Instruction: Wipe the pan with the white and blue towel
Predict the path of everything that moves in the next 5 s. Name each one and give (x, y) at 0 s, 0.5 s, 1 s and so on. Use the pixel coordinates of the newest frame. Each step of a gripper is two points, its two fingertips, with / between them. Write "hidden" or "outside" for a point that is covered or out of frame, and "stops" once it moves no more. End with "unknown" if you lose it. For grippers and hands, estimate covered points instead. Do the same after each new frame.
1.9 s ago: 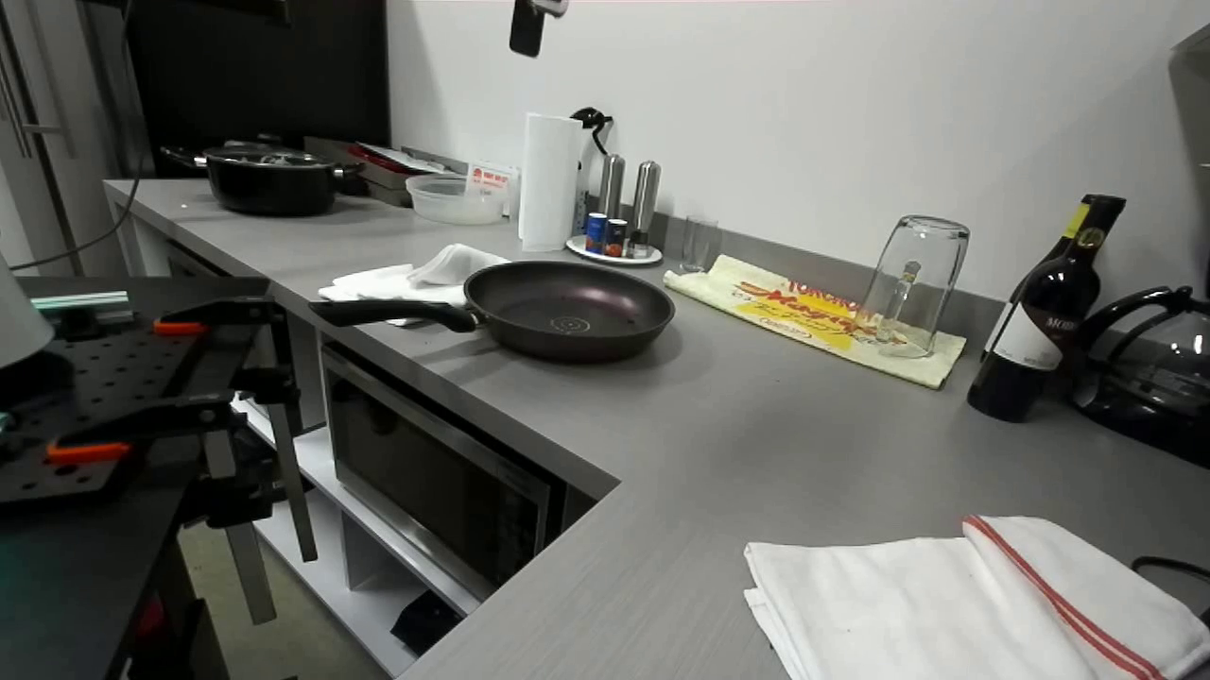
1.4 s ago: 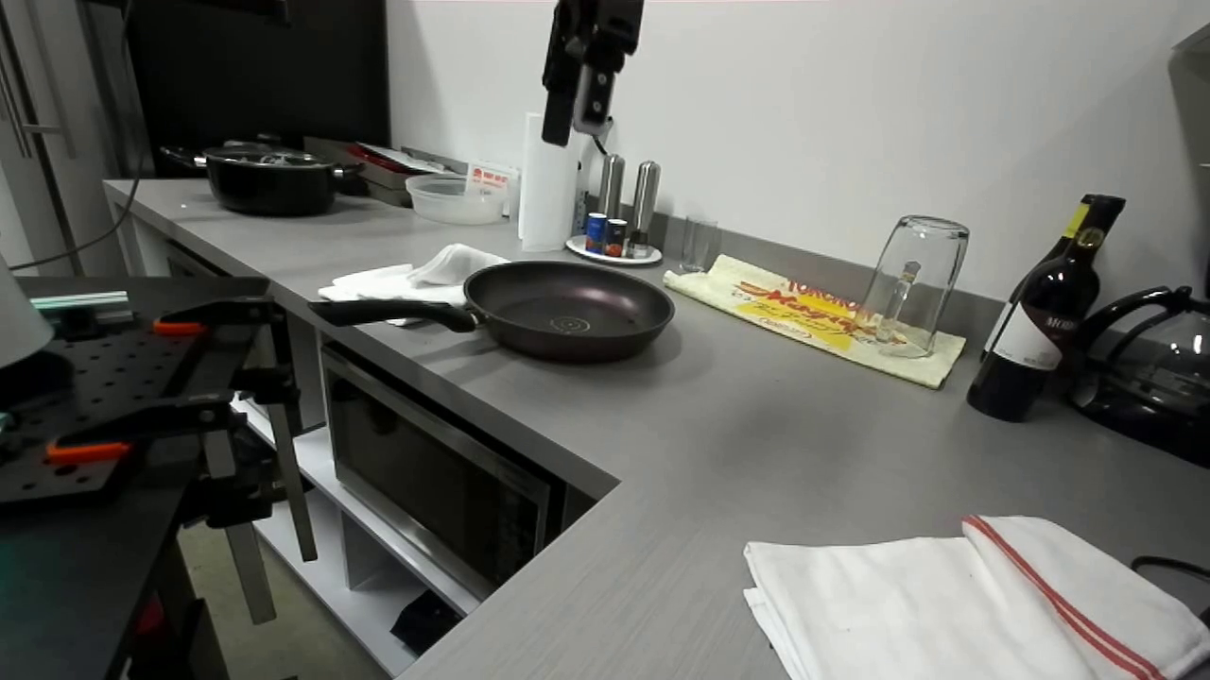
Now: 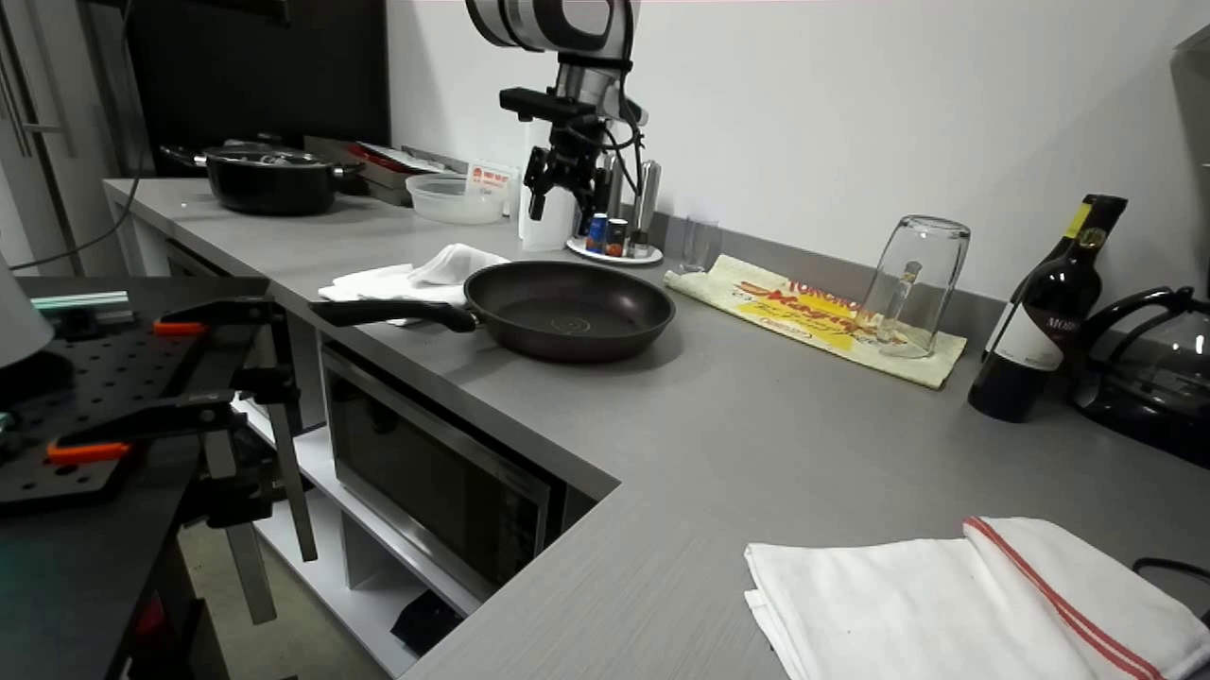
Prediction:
small white towel: (463, 268) (463, 268) (463, 268) (463, 268) (463, 268) (463, 268) (463, 268) (463, 270) (464, 271) (484, 261) (516, 243)
gripper: (580, 240)/(538, 223) (555, 236)/(516, 217) (523, 243)/(485, 222) (496, 246)/(459, 224) (488, 253)/(452, 230) (497, 261)/(463, 239) (496, 274)/(462, 251) (493, 280)/(466, 261) (493, 280)/(485, 274) (495, 276)/(490, 272) (516, 228)/(511, 225)

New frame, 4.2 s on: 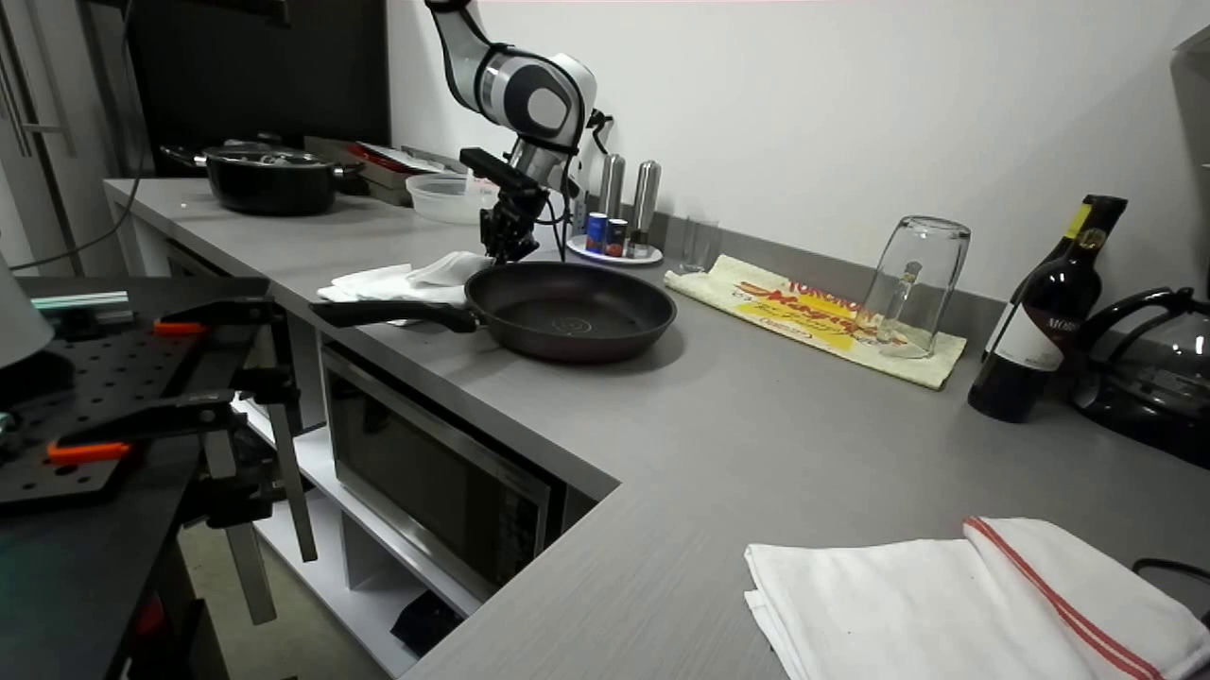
small white towel: (465, 272) (497, 254) (529, 235) (557, 226) (577, 234) (593, 252) (597, 285) (597, 307) (601, 314) stops
gripper: (492, 279)/(487, 276) (501, 262)/(496, 259) (534, 210)/(528, 207) (582, 207)/(576, 205) (600, 216)/(595, 213) (621, 229)/(615, 227) (615, 278)/(608, 276) (618, 307)/(611, 307) (628, 316)/(621, 317) (629, 326)/(622, 326) (631, 332)/(624, 332)

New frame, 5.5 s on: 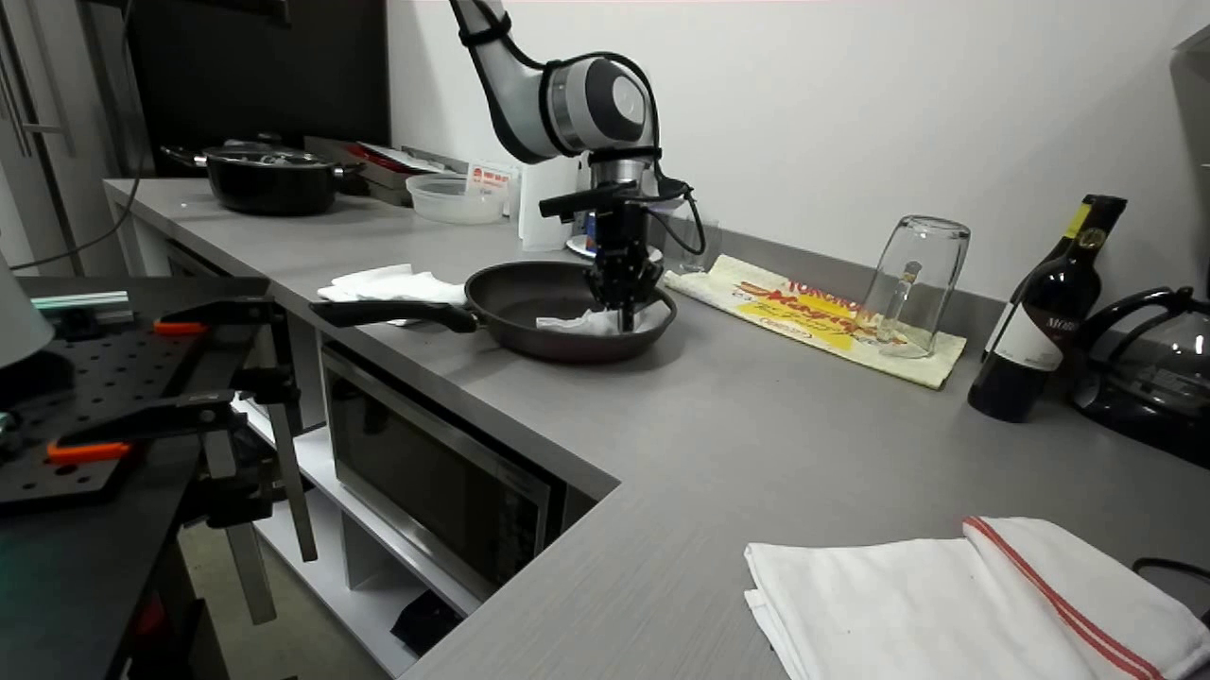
small white towel: (603, 321) (579, 314) (548, 302) (539, 291) (530, 280) (521, 269) (507, 251) (493, 234) (481, 223) (476, 232) (471, 246)
gripper: (625, 336)/(619, 336) (603, 326)/(598, 324) (565, 311)/(561, 308) (537, 302)/(533, 299) (522, 296)/(520, 291) (536, 277)/(534, 272) (534, 238)/(529, 234) (509, 221)/(503, 219) (495, 205)/(488, 204) (491, 212)/(485, 210) (486, 227)/(480, 226)

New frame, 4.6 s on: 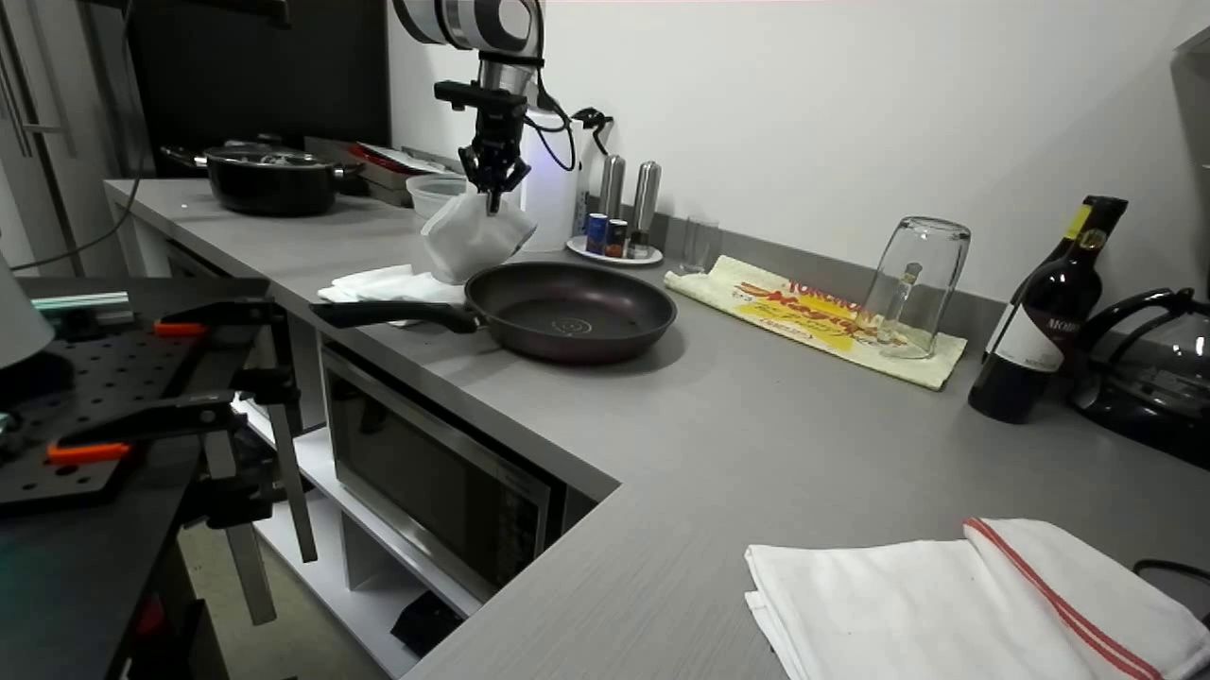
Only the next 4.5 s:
small white towel: (475, 234) (470, 248) (465, 263) stops
gripper: (491, 215)/(485, 214) (483, 228)/(477, 226) (477, 234)/(469, 230) (495, 231)/(466, 219) (528, 222)/(487, 207) (567, 198)/(519, 183) (579, 153)/(524, 142) (609, 138)/(553, 134) (630, 130)/(576, 130) (628, 131)/(574, 130)

